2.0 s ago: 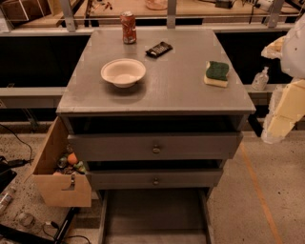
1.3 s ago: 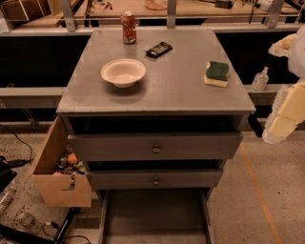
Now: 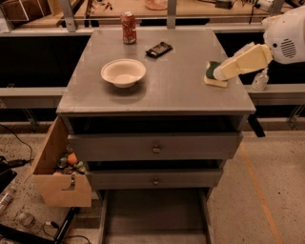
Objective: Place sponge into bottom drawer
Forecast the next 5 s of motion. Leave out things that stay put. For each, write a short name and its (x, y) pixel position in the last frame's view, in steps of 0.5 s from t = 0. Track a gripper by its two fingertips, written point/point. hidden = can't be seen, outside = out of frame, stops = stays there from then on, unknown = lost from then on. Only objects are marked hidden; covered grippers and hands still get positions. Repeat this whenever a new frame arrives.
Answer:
robot gripper: (216, 74)/(221, 67) (211, 77)/(217, 69) (192, 81)/(200, 72) (180, 78)/(189, 71) (177, 77)/(186, 70) (179, 77)/(189, 70) (183, 77)/(192, 70) (195, 79)/(203, 72) (203, 81)/(212, 73) (200, 79)/(209, 73) (198, 79)/(207, 72)

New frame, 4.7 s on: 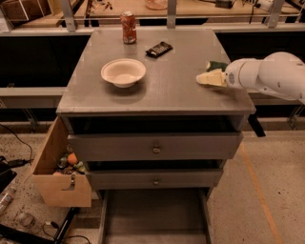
green and yellow sponge: (216, 74) (213, 73) (211, 72) (210, 72) (210, 72) (210, 72) (210, 72) (222, 66) (256, 45) (285, 31) (294, 51)
robot gripper: (198, 79)/(208, 72) (198, 79)/(207, 71) (197, 78)/(205, 70) (196, 78)/(205, 70) (196, 78)/(205, 70) (196, 78)/(205, 70) (196, 78)/(205, 70) (208, 73)/(217, 63) (240, 55)/(248, 42) (266, 43)/(274, 28) (275, 63)/(284, 46)

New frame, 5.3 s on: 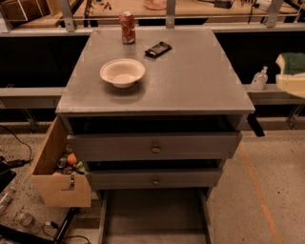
green and yellow sponge: (296, 70) (292, 104) (291, 116) (285, 134) (279, 169) (271, 197) (262, 211) (239, 212) (207, 218) (178, 224) (165, 227)
robot gripper: (278, 81)/(287, 63) (276, 115)/(288, 96) (275, 127)/(288, 107) (272, 146)/(285, 125) (268, 182)/(282, 159) (261, 212)/(274, 185) (254, 226)/(265, 196) (230, 227)/(242, 196) (199, 233)/(211, 202) (171, 239)/(183, 208) (158, 241)/(170, 212)

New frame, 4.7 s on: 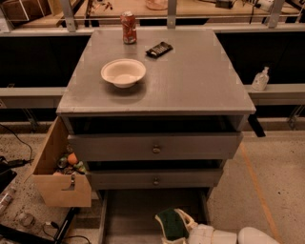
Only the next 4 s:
green and yellow sponge: (171, 225) (162, 227) (153, 222) (142, 215) (134, 214) (128, 216) (123, 216) (121, 217) (120, 218)
robot gripper: (163, 241)/(175, 211) (155, 242)/(167, 212) (145, 236)/(158, 208) (134, 228)/(147, 203) (127, 227)/(139, 203) (122, 228)/(134, 206) (118, 228)/(130, 207) (115, 228)/(127, 208) (114, 229)/(126, 209)

